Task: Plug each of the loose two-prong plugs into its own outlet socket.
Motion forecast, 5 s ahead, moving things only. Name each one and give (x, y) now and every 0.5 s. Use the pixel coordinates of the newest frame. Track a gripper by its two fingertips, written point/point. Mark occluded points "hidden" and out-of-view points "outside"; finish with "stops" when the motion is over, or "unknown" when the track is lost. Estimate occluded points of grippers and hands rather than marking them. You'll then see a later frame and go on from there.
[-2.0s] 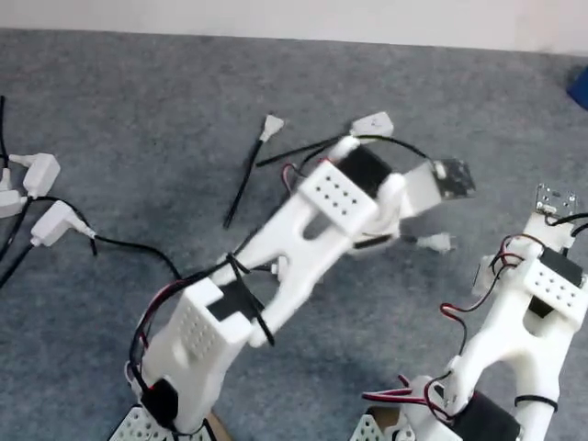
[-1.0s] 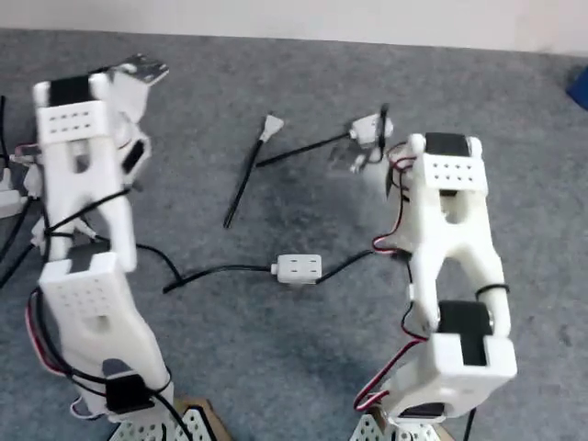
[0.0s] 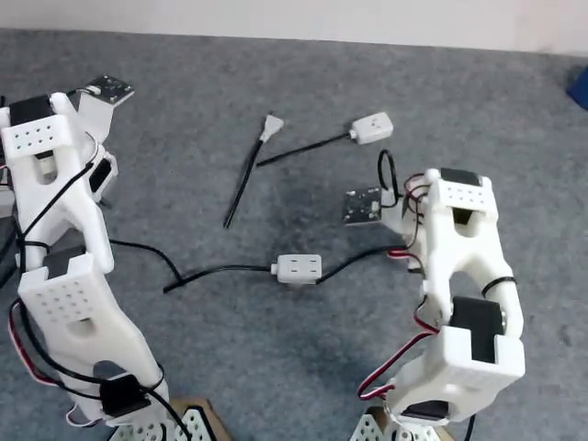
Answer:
white two-prong plug with black cord: (388, 251) (388, 248) (388, 245) (344, 197) (272, 119) (280, 108) (288, 97) (296, 86) (293, 131) (271, 172) (266, 188)
left gripper: (81, 191)/(112, 208) (80, 196)/(111, 212) (79, 200)/(110, 217) (83, 202)/(114, 219) (90, 202)/(121, 219) (132, 173)/(174, 187) (174, 144)/(227, 156) (216, 115)/(280, 124) (191, 207)/(256, 242) (213, 229)/(269, 262) (208, 224)/(266, 255)
right gripper: (413, 257)/(416, 237) (414, 254)/(417, 239) (415, 250)/(418, 240) (375, 208)/(378, 200) (307, 141)/(312, 132) (305, 136)/(312, 130) (304, 131)/(312, 129) (302, 127)/(312, 127) (304, 173)/(314, 171) (284, 207)/(293, 206) (279, 223)/(288, 221)

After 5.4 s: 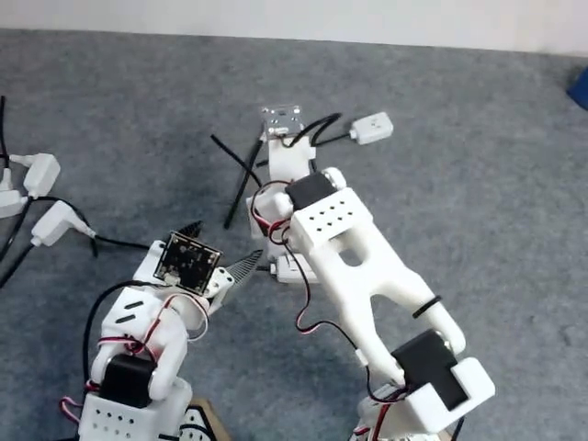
white two-prong plug with black cord: (262, 201) (254, 214) (271, 184) (302, 197) (320, 209) (321, 205) (343, 183) (359, 194) (355, 211) stops
left gripper: (203, 220)/(263, 250) (219, 221)/(274, 255) (220, 223)/(276, 255) (200, 218)/(259, 245) (187, 215)/(247, 237) (187, 215)/(247, 237) (187, 215)/(247, 237) (187, 215)/(247, 237) (187, 215)/(247, 237) (190, 216)/(250, 239) (193, 216)/(252, 241)
right gripper: (275, 235)/(284, 233) (267, 244)/(277, 242) (288, 215)/(297, 210) (305, 227)/(314, 225) (312, 237)/(321, 238) (311, 232)/(321, 234) (332, 211)/(341, 213) (352, 217)/(362, 219) (367, 231)/(389, 234) (363, 235)/(388, 238) (355, 238)/(380, 240)

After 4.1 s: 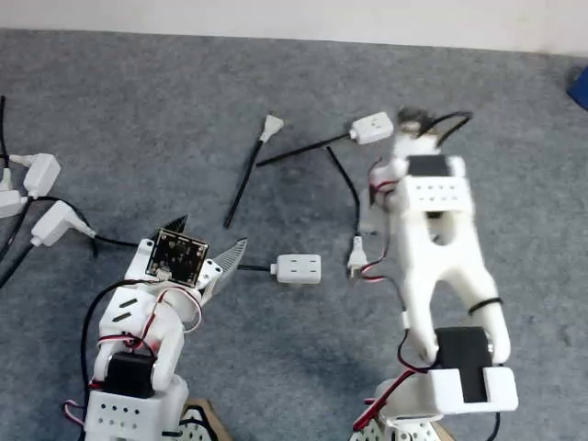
left gripper: (187, 215)/(247, 237) (191, 216)/(250, 239) (194, 216)/(253, 242) (197, 217)/(255, 243) (192, 214)/(253, 241) (174, 208)/(243, 241) (174, 235)/(239, 268) (178, 232)/(238, 259) (181, 228)/(236, 249) (200, 255)/(247, 266) (198, 308)/(234, 327)
right gripper: (369, 233)/(395, 237) (361, 236)/(387, 239) (354, 239)/(378, 240) (347, 241)/(371, 242) (348, 243)/(374, 244) (359, 250)/(388, 250) (356, 286)/(378, 285) (354, 284)/(374, 284) stops

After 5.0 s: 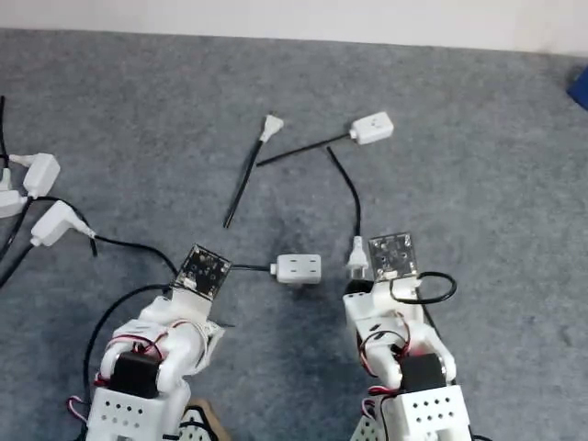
left gripper: (198, 308)/(234, 327) (198, 308)/(234, 327) (198, 308)/(234, 327) (198, 308)/(234, 327) (198, 308)/(234, 327) (198, 308)/(234, 327) (198, 308)/(234, 327) (198, 308)/(234, 327) (198, 308)/(234, 327) (198, 308)/(234, 327) (189, 298)/(225, 319)
right gripper: (352, 282)/(369, 283) (352, 282)/(369, 283) (352, 282)/(369, 283) (352, 282)/(369, 283) (352, 282)/(369, 283) (352, 282)/(369, 283) (352, 282)/(369, 283) (352, 282)/(369, 283) (352, 282)/(369, 283) (350, 282)/(367, 283) (371, 274)/(387, 276)

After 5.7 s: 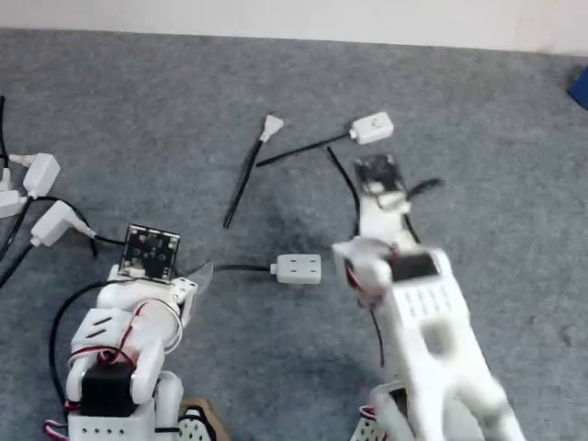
white two-prong plug with black cord: (353, 214) (353, 214) (353, 214) (352, 213) (331, 202) (236, 178) (212, 146) (227, 154) (227, 152) (223, 160) (244, 196)
left gripper: (158, 253)/(212, 263) (140, 248)/(195, 251) (144, 250)/(198, 257) (144, 249)/(198, 257) (141, 241)/(200, 253) (119, 212)/(207, 234) (116, 210)/(225, 250) (133, 208)/(237, 250) (145, 214)/(245, 261) (156, 215)/(247, 270) (159, 208)/(247, 265)
right gripper: (347, 250)/(372, 248) (338, 241)/(364, 239) (347, 244)/(367, 243) (352, 241)/(362, 241) (334, 230)/(344, 230) (247, 216)/(259, 214) (219, 195)/(232, 194) (232, 209)/(245, 206) (232, 204)/(245, 201) (228, 211)/(241, 208) (254, 239)/(266, 235)

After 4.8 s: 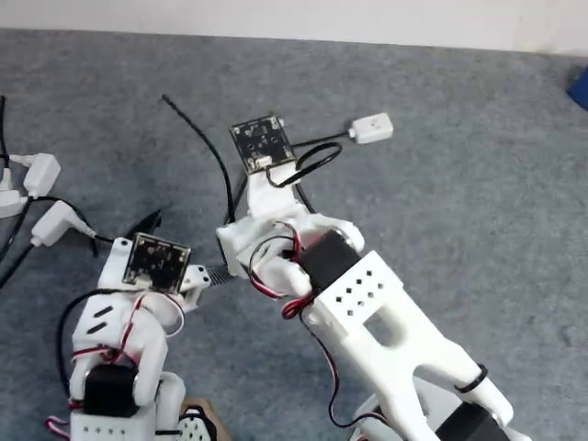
white two-prong plug with black cord: (220, 180) (280, 220) (299, 217) (317, 214) (326, 207) (335, 200) (343, 203) (338, 208) (336, 207) (335, 201) (334, 194)
left gripper: (162, 209)/(244, 270) (156, 207)/(250, 258) (126, 213)/(223, 244) (96, 218)/(196, 229) (90, 220)/(190, 226) stops
right gripper: (226, 232)/(239, 229) (296, 250)/(307, 244) (303, 247)/(313, 245) (309, 245)/(319, 245) (311, 238)/(321, 240) (315, 231)/(325, 235) (321, 234)/(331, 239) (316, 241)/(325, 245) (313, 240)/(323, 244) (312, 233)/(321, 237) (311, 227)/(320, 231)

